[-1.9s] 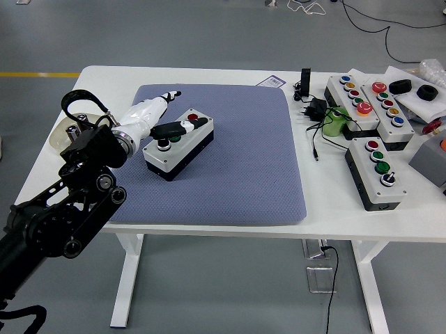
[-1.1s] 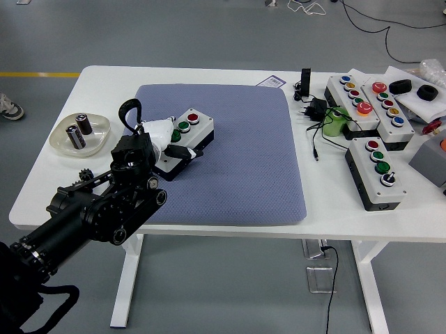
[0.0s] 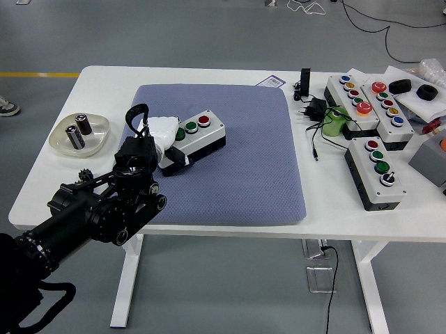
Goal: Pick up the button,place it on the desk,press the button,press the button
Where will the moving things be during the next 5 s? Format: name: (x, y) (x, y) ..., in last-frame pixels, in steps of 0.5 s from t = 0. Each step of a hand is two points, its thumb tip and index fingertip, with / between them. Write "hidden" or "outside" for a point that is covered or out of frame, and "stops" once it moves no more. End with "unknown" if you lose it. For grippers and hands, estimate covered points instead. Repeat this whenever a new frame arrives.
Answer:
grey four-button control box: (188, 142) (226, 130) (230, 151) (223, 166) (221, 169) (217, 171) (214, 174) stops
white and black robot hand: (192, 162)/(178, 119) (226, 154)/(217, 106) (226, 174)/(232, 124) (218, 187)/(227, 141) (217, 190)/(228, 145) (212, 192)/(223, 147) (209, 194)/(220, 149) (210, 189)/(221, 143) (229, 153)/(240, 90) (210, 170)/(231, 143) (210, 174)/(230, 151)

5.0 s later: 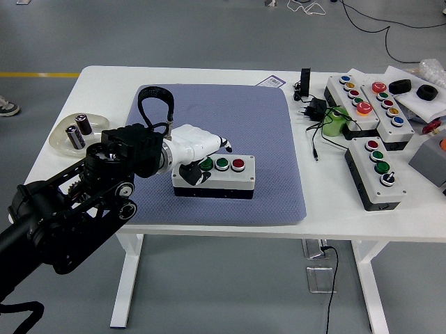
white and black robot hand: (210, 174)/(230, 151) (203, 179)/(223, 157) (200, 184)/(221, 160) (200, 185)/(221, 160) (200, 185)/(221, 160) (201, 186)/(222, 160) (206, 182)/(227, 157) (217, 187)/(237, 164) (220, 186)/(242, 162) (221, 187)/(242, 161) (217, 190)/(237, 162)

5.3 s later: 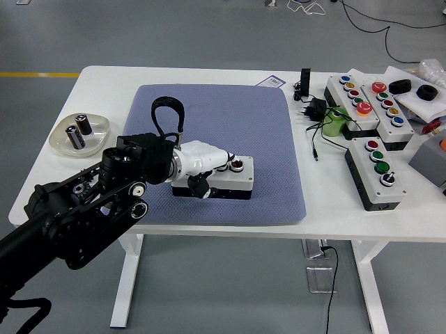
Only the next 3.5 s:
white and black robot hand: (216, 191)/(236, 163) (218, 179)/(239, 156) (222, 152)/(240, 126) (227, 114)/(232, 76) (220, 70)/(206, 33) (164, 26)/(165, 25) (95, 11)/(122, 25) (53, 34)/(83, 45)

